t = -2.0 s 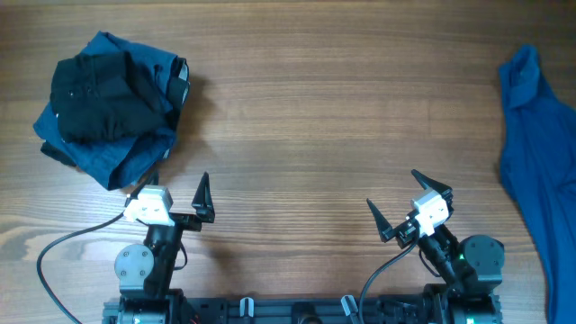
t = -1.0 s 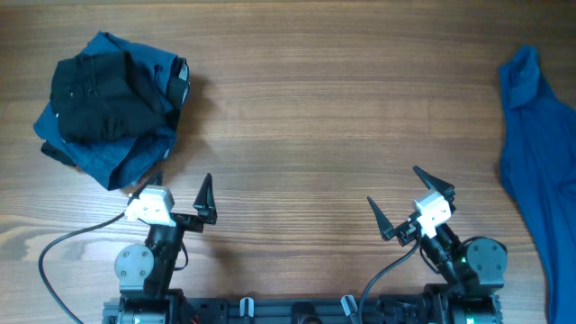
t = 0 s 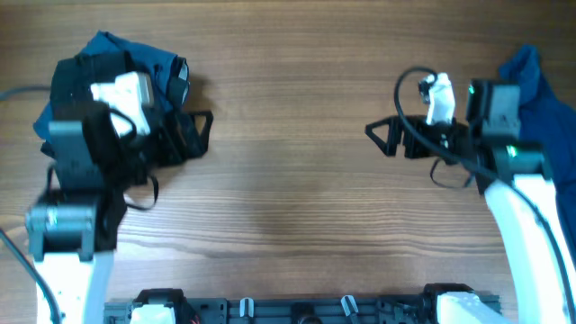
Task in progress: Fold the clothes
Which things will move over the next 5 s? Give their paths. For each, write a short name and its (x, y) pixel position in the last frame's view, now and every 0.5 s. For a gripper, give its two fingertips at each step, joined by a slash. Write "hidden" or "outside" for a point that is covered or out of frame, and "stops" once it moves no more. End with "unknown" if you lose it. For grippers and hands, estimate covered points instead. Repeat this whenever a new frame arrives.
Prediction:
blue polo shirt: (553, 171) (553, 171) (531, 171) (438, 171) (419, 167) (419, 167) (419, 165) (419, 153) (419, 150) (419, 150) (407, 150)
robot's left gripper: (166, 125)/(210, 117) (178, 128)/(220, 118) (179, 130)/(220, 120) (176, 130)/(219, 120) (194, 127)/(237, 119) (254, 133)/(294, 131) (255, 131)/(295, 129) (255, 132)/(295, 129) (284, 125)/(311, 124) (296, 130)/(319, 111) (316, 127)/(316, 127)
robot's right gripper: (368, 130)/(402, 128) (497, 140)/(516, 169) (490, 154)/(491, 155) (322, 125)/(325, 126) (410, 81)/(435, 95) (445, 114)/(461, 128) (460, 103)/(461, 103) (523, 43)/(544, 61) (459, 66)/(474, 84) (452, 70)/(467, 90) (451, 74)/(466, 93)

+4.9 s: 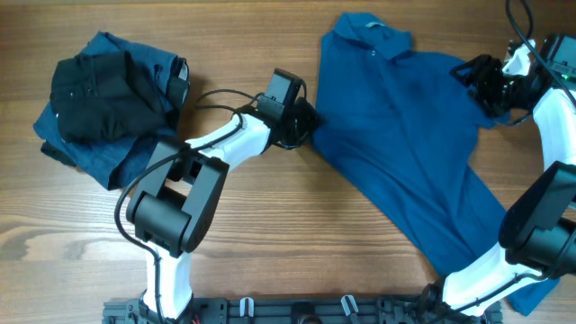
blue polo shirt: (419, 150) (356, 150) (333, 157) (333, 157) (333, 157) (335, 157) (362, 146) (362, 147) (367, 145) (370, 145) (398, 137)
robot's left gripper: (316, 128)/(321, 123) (235, 129)/(235, 128) (206, 147)/(206, 147) (205, 147)/(205, 147) (205, 145)/(208, 143) (204, 145)/(209, 142) (203, 145)/(210, 141) (203, 144)/(212, 138) (199, 149)/(221, 134) (197, 152)/(227, 134) (195, 153)/(234, 131)
robot's right gripper: (452, 72)/(466, 92) (447, 79)/(464, 97) (401, 120)/(415, 129) (485, 14)/(485, 14) (369, 130)/(392, 143) (407, 92)/(408, 92) (434, 112)/(438, 114) (422, 152)/(422, 152) (466, 77)/(467, 77) (446, 165)/(447, 166) (498, 139)/(499, 139)

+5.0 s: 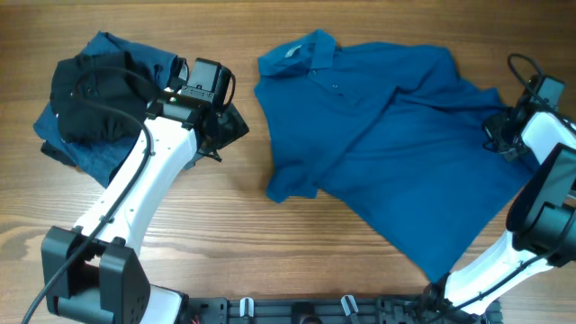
blue polo shirt: (398, 137) (398, 137) (398, 137) (397, 137) (390, 135) (375, 130) (361, 126) (354, 121) (354, 117) (354, 113) (359, 113)
robot's left gripper: (195, 153)/(234, 131) (267, 168)/(306, 178) (281, 184)/(290, 190) (251, 156)/(251, 156) (225, 132)/(225, 132) (213, 133)/(213, 133) (226, 137)/(226, 137) (224, 137)/(227, 137) (223, 139)/(226, 139) (207, 162)/(243, 155) (214, 169)/(256, 158)
robot's right gripper: (498, 139)/(499, 139) (501, 77)/(508, 95) (473, 102)/(483, 119) (418, 170)/(434, 185) (405, 222)/(417, 234) (415, 183)/(415, 183) (417, 132)/(426, 142) (403, 219)/(412, 233) (410, 216)/(410, 217) (432, 178)/(432, 179) (520, 136)/(521, 136)

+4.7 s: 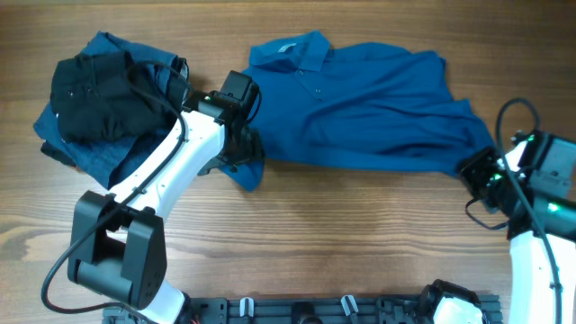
blue polo shirt: (354, 111) (363, 115) (371, 119) (365, 122) (342, 134) (344, 143) (345, 151) (348, 157) (355, 152) stops
robot's left gripper: (210, 166)/(251, 157) (216, 169)/(258, 158) (259, 155)/(277, 149) (259, 165)/(259, 165) (208, 158)/(208, 157) (148, 106)/(149, 106) (93, 79)/(93, 79) (165, 22)/(165, 22) (231, 8)/(263, 5) (182, 62)/(231, 54) (209, 149)/(242, 142)
robot's right gripper: (460, 163)/(460, 163) (537, 143)/(537, 143) (537, 144)/(537, 144) (536, 143)/(536, 144) (530, 141)/(530, 142) (567, 112)/(568, 112) outside outside (468, 18)/(486, 37) (548, 30)/(567, 55) (488, 91)/(507, 108)

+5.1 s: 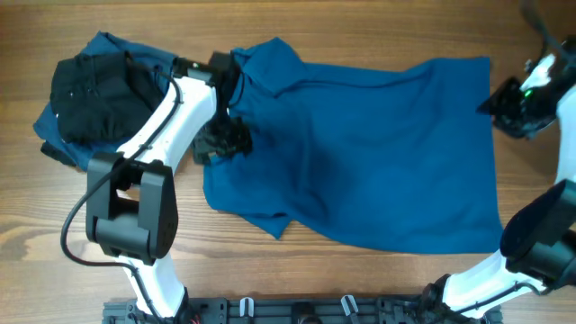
blue polo shirt: (356, 151) (370, 151) (383, 151) (386, 150) (373, 146) (361, 142) (370, 138) (378, 136) stops
robot's left gripper: (212, 164)/(244, 157) (213, 173)/(248, 163) (202, 149)/(244, 133) (252, 132)/(252, 132) (266, 131)/(266, 131) (223, 98)/(233, 95) (208, 144)/(239, 135) (235, 196)/(267, 188) (240, 188)/(241, 188) (242, 190)/(242, 190) (232, 152)/(260, 143)
robot's right gripper: (479, 111)/(491, 123) (484, 153)/(484, 154) (538, 167)/(538, 168) (552, 107)/(556, 122) (462, 95)/(472, 107) (423, 127)/(435, 136) (433, 132)/(434, 134) (462, 98)/(471, 112) (447, 89)/(459, 103) (410, 112)/(428, 125) (409, 115)/(427, 127)

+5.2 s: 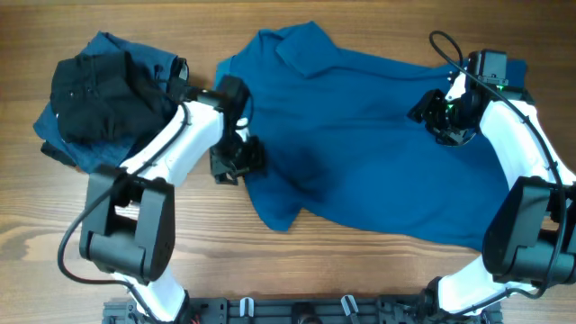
robot's left gripper: (236, 181)/(263, 173) (261, 217)/(276, 216) (275, 185)/(275, 185) (259, 136)/(262, 135) (243, 151)/(266, 149) (235, 148)/(267, 144) (233, 148)/(266, 144) (230, 154)/(264, 150) (252, 205)/(284, 201) (266, 213)/(266, 213) (266, 193)/(266, 193)
robot's right gripper: (409, 115)/(427, 127) (409, 114)/(427, 127) (410, 114)/(428, 126) (409, 119)/(427, 132) (478, 161)/(492, 189) (460, 214)/(473, 243) (455, 227)/(468, 257) (499, 223)/(499, 223) (497, 216)/(497, 217) (497, 210)/(497, 211) (498, 190)/(498, 190)

